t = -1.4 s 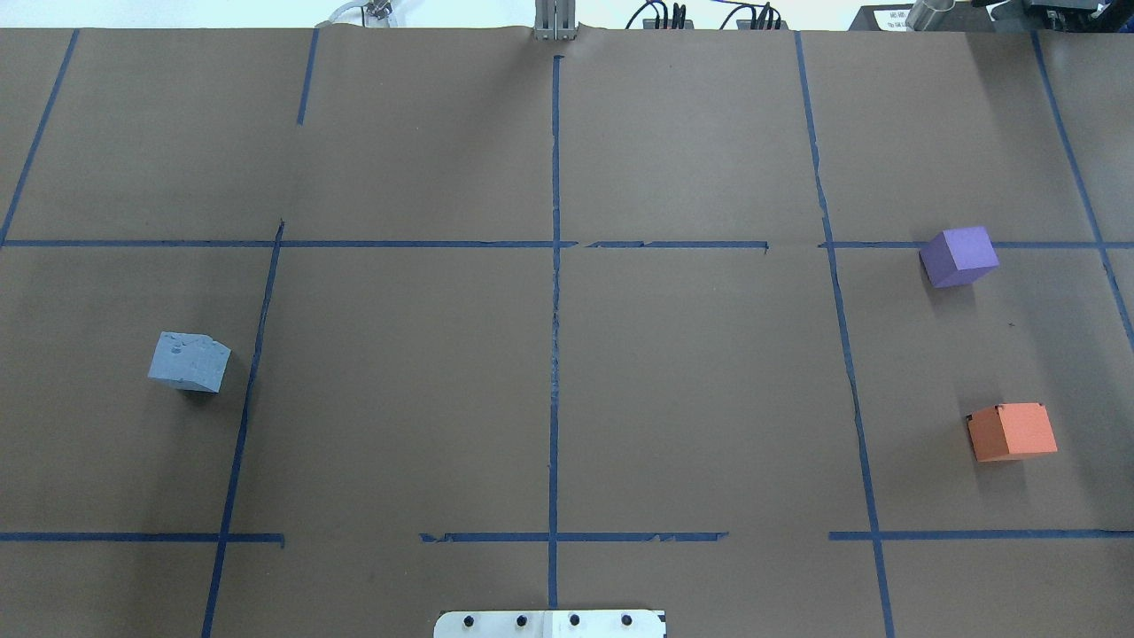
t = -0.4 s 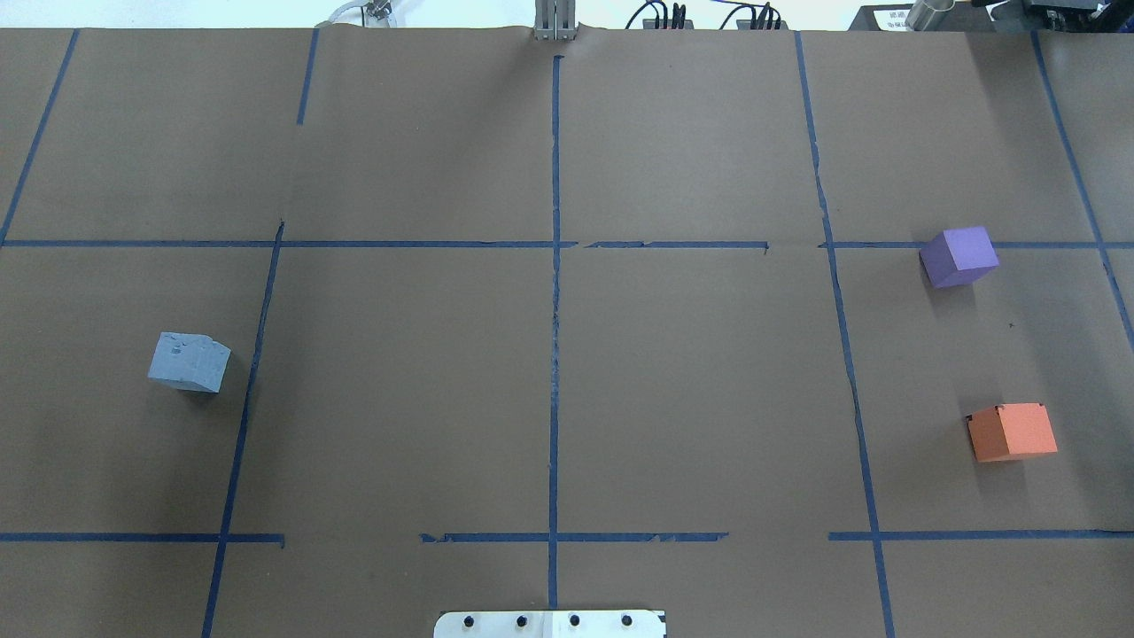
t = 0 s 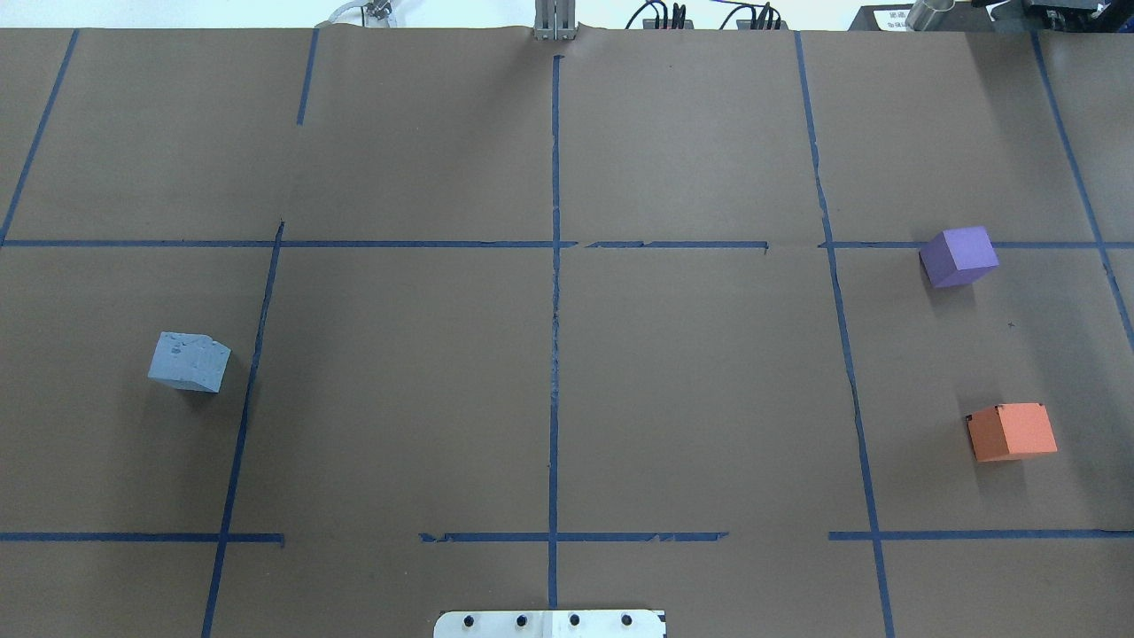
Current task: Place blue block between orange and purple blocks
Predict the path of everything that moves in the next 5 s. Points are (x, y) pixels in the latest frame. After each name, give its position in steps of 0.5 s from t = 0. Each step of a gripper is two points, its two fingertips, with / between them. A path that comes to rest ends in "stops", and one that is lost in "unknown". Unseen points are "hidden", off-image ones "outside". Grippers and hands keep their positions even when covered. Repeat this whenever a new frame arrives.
light blue block: (190, 362) (190, 362) (190, 362) (192, 359) (206, 338) (265, 328) (381, 334) (498, 340) (547, 342) stops
robot's left gripper: outside (62, 268)/(124, 275) (151, 318)/(216, 323) (165, 352)/(229, 358) (176, 350)/(221, 355) (255, 296)/(299, 300) (422, 307)/(465, 309) (517, 333)/(558, 334) (520, 332)/(580, 333) (462, 262)/(534, 262) (253, 210)/(330, 218)
robot's right gripper: outside outside outside outside outside outside outside outside outside outside (1024, 227)/(1090, 212)

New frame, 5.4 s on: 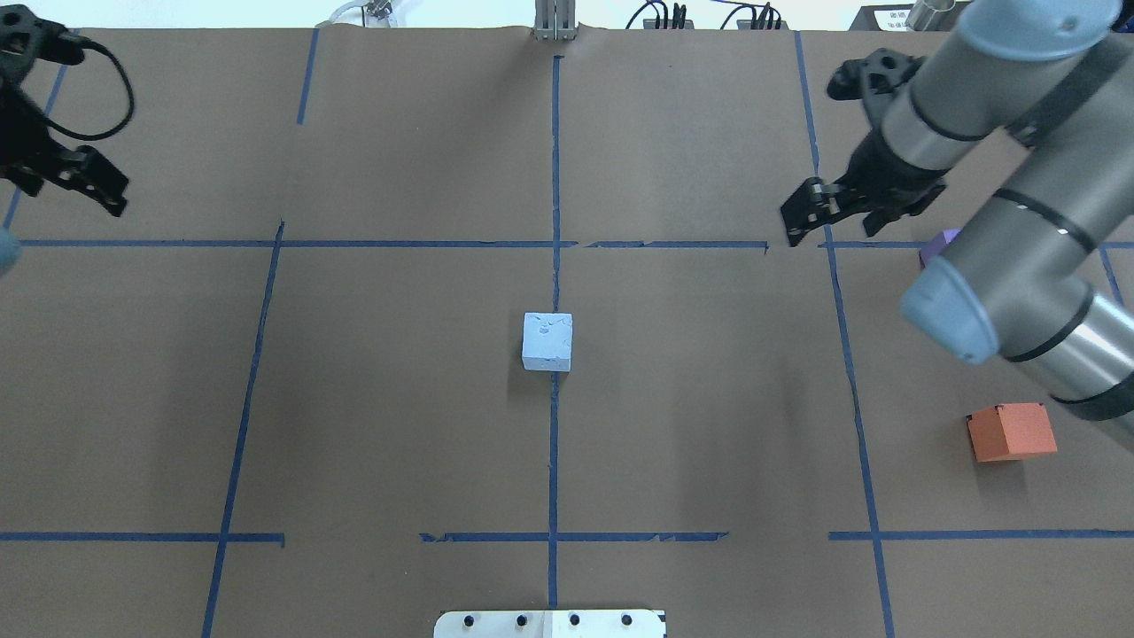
light blue block: (547, 342) (547, 342) (547, 342) (547, 342) (547, 342) (541, 342) (620, 309) (773, 275) (923, 295) (986, 331) (988, 338)
robot's left gripper: (37, 189)/(117, 207) outside outside outside outside outside outside outside stops
robot's right gripper: (793, 240)/(862, 231) (613, 299)/(686, 296) (515, 337)/(587, 338) (501, 340)/(570, 337) (510, 343)/(575, 337) (516, 340)/(560, 337) (577, 310)/(620, 309) (747, 269)/(791, 263) (891, 294)/(934, 285) (952, 331)/(995, 324) (960, 342)/(1002, 338)

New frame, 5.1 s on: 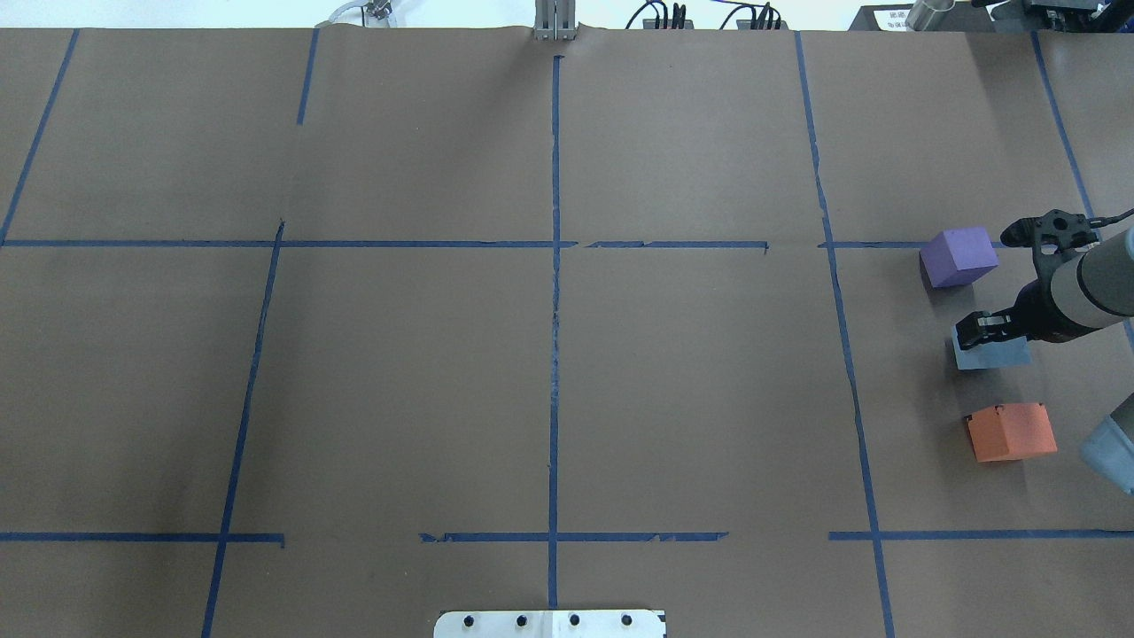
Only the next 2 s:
robot's right gripper: (959, 343)/(1004, 339) (959, 336)/(1022, 332) (1053, 301)/(1119, 291) outside outside

